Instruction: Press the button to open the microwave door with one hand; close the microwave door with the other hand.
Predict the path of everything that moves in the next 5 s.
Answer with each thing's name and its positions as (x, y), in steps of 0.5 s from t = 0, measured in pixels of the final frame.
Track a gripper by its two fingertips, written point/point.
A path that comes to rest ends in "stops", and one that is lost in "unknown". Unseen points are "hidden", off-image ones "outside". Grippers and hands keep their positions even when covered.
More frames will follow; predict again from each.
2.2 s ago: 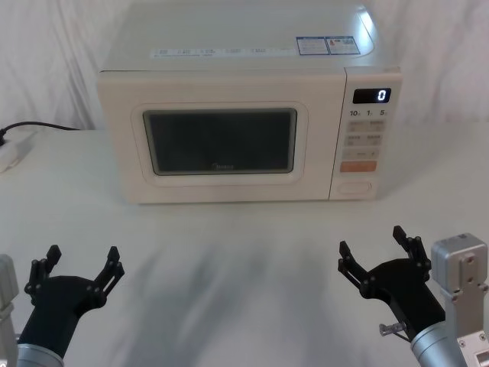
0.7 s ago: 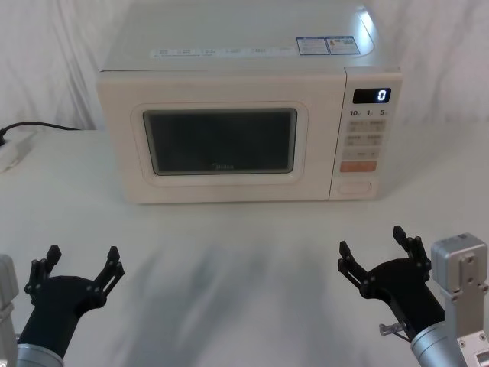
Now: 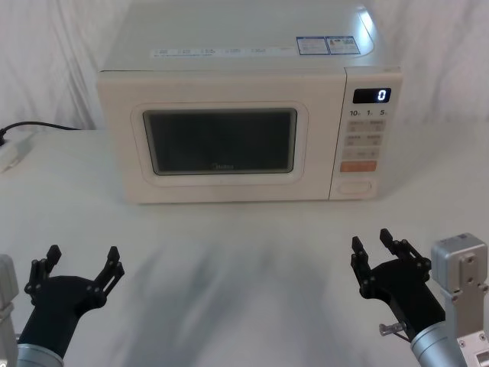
robot's right gripper: (359, 233)/(384, 227) (372, 233)/(375, 232) (373, 233)/(374, 232) (369, 220)/(371, 219) (363, 199)/(364, 198) (354, 189)/(355, 189) (350, 185)/(351, 185) (355, 180)/(356, 180) (359, 183)/(360, 182) stops

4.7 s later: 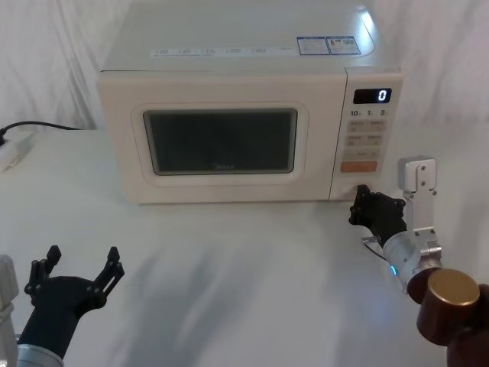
cream microwave door: (222, 140) (222, 140) (222, 140) (222, 140) (222, 140) (222, 140) (222, 145) (207, 162) (184, 183) (160, 204) (151, 213)
robot's right gripper: (362, 182)/(364, 182) (361, 179)/(362, 179) (361, 178)/(362, 178) (360, 177)/(361, 177) (359, 178)/(360, 178) (358, 178)/(359, 178) (358, 177)/(359, 177) (358, 177)/(360, 177) (361, 177)/(362, 177) (369, 179)/(370, 179) (381, 187)/(383, 187)

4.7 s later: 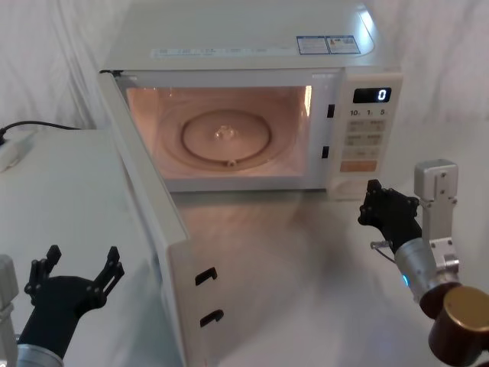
cream microwave door: (151, 213) (151, 213) (151, 213) (151, 213) (151, 213) (151, 213) (151, 213) (151, 213) (151, 213) (151, 213) (165, 206)
robot's left gripper: (54, 243)/(108, 243) (54, 243)/(108, 243) (54, 243)/(108, 243) (54, 243)/(108, 243) (58, 242)/(105, 243) (69, 242)/(94, 243) (79, 245)/(81, 245) (77, 226)/(78, 226) (82, 204)/(84, 204) (108, 185)/(110, 185) (135, 177)/(137, 178)
robot's right gripper: (374, 178)/(376, 178) (383, 194)/(384, 194) (380, 203)/(381, 203) stops

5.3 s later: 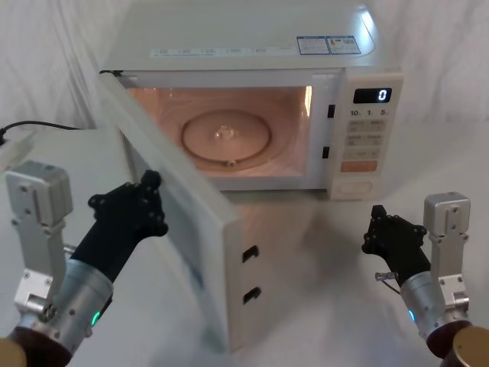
cream microwave door: (173, 203) (196, 186) (213, 168) (220, 156) (222, 149) (222, 146) (223, 143) (223, 141) (223, 140) (223, 138) (221, 134)
robot's left gripper: (150, 167)/(151, 167) (185, 152)/(187, 152) (215, 130)/(216, 130) (239, 120)/(241, 121) (245, 108)/(247, 108) (251, 102)/(253, 102) (257, 94)/(258, 94) (258, 93)/(260, 93) (259, 94)/(261, 94) stops

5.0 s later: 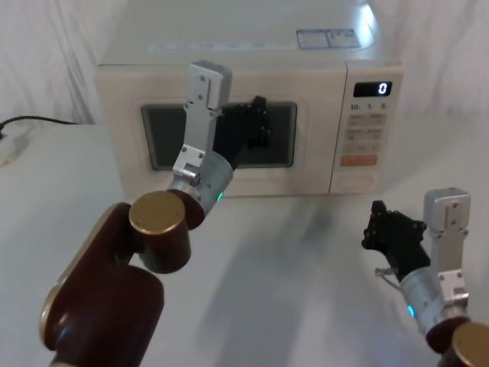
robot's left gripper: (259, 97)/(260, 98) (257, 100)/(258, 101) (215, 125)/(217, 125) (154, 166)/(156, 167) (125, 204)/(127, 204) (115, 221)/(117, 221) (116, 221)/(117, 221) (113, 219)/(122, 220) (103, 216)/(134, 218) (94, 216)/(143, 220) (94, 216)/(143, 220)
robot's right gripper: (379, 203)/(380, 203) (379, 203)/(380, 203) (379, 203)/(380, 203) (379, 203)/(380, 203) (379, 203)/(380, 203) (379, 203)/(380, 203) (377, 202)/(382, 202) (366, 201)/(390, 199) (356, 203)/(400, 198) stops

